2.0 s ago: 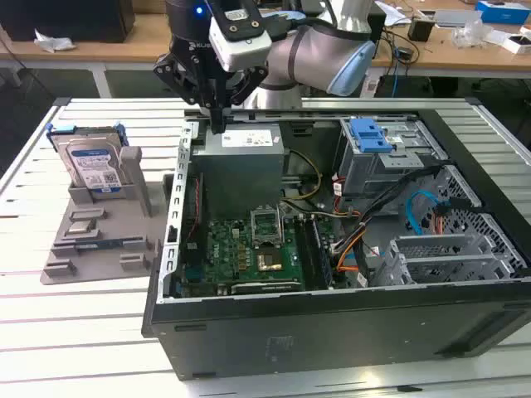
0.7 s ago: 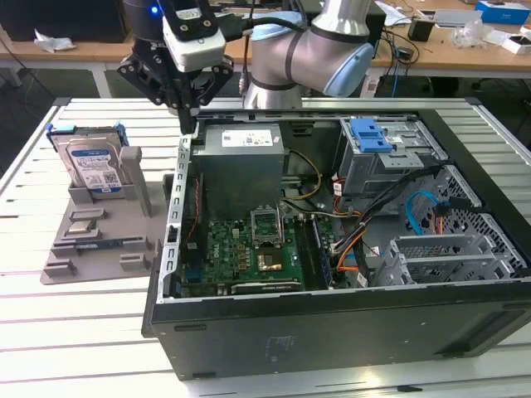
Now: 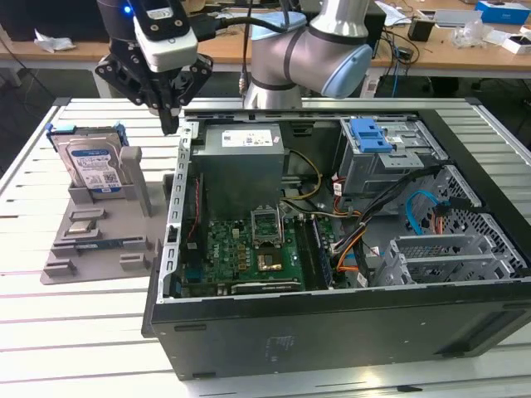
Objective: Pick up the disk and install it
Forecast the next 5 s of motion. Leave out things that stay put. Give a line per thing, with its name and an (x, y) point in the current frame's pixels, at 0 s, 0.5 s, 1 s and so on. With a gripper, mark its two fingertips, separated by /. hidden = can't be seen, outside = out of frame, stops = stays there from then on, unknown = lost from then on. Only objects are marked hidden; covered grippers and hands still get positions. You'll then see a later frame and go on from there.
black two-finger gripper: (167, 134)/(173, 133) (157, 135)/(163, 133) (147, 135)/(153, 133) (135, 135)/(141, 133) (124, 135)/(129, 133) (112, 135)/(118, 133) (97, 135)/(103, 134) (81, 136)/(88, 134) (71, 137)/(78, 136) (63, 139)/(70, 137) (56, 140)/(63, 138)

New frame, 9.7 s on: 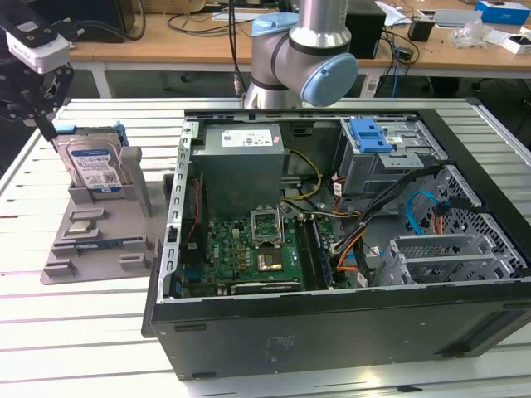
black two-finger gripper: (48, 140)/(53, 139) (49, 140)/(53, 139) (49, 140)/(53, 138) (49, 140)/(53, 138) (49, 140)/(53, 138) (49, 140)/(53, 137) (48, 141)/(53, 137) (46, 141)/(54, 136) (45, 141)/(54, 135) (44, 142)/(54, 134) (39, 147)/(55, 129)

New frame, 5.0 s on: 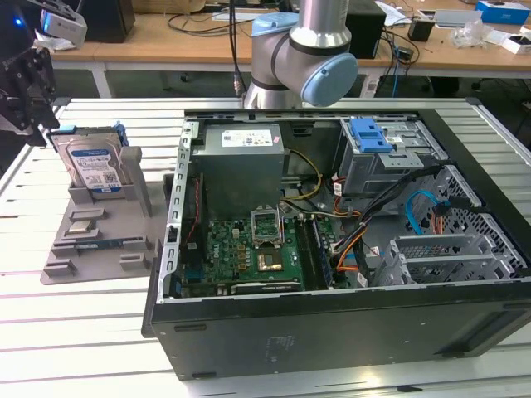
black two-finger gripper: (39, 147)/(55, 129) (43, 143)/(57, 125) (48, 139)/(61, 122) (55, 135)/(67, 119) (59, 138)/(71, 121) (64, 141)/(75, 125) (70, 148)/(79, 131) (73, 152)/(81, 137) (75, 155)/(81, 142) (77, 157)/(81, 147) (77, 158)/(81, 148)

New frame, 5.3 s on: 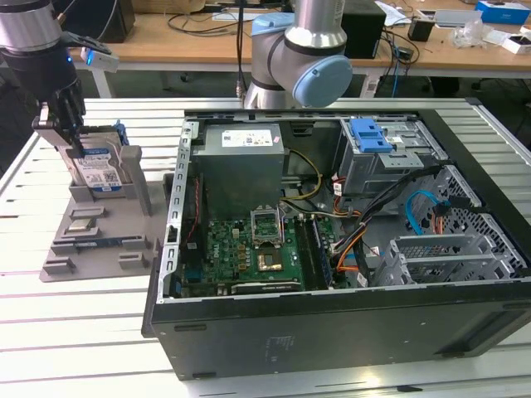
hard disk in blue caddy: (93, 159) (93, 159) (93, 158) (92, 154) (90, 147) (88, 142) (86, 137) (84, 133) (82, 126) (80, 119) (79, 112)
black two-finger gripper: (77, 158)/(81, 148) (77, 158)/(81, 148) (77, 157)/(81, 147) (75, 152)/(79, 142) (72, 143)/(76, 133) (70, 137)/(74, 128) (67, 132)/(72, 122) (64, 126)/(69, 116) (61, 119)/(66, 109) (58, 111)/(63, 102) (55, 104)/(60, 95)

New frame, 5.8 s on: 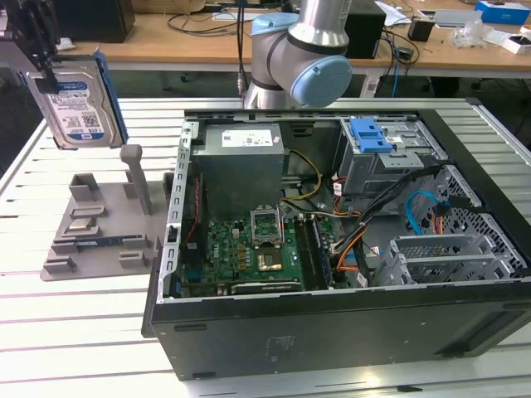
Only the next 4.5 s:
hard disk in blue caddy: (76, 101) (74, 96) (72, 90) (70, 84) (67, 77) (65, 70) (60, 60) (55, 50) (51, 39) (48, 33)
black two-finger gripper: (50, 93)/(56, 84) (47, 87)/(53, 78) (45, 81)/(50, 73) (42, 75)/(48, 67) (38, 67)/(45, 60) (35, 60)/(41, 52) (29, 45)/(36, 38) (22, 31)/(30, 25) (16, 17)/(24, 11) (12, 8)/(21, 3)

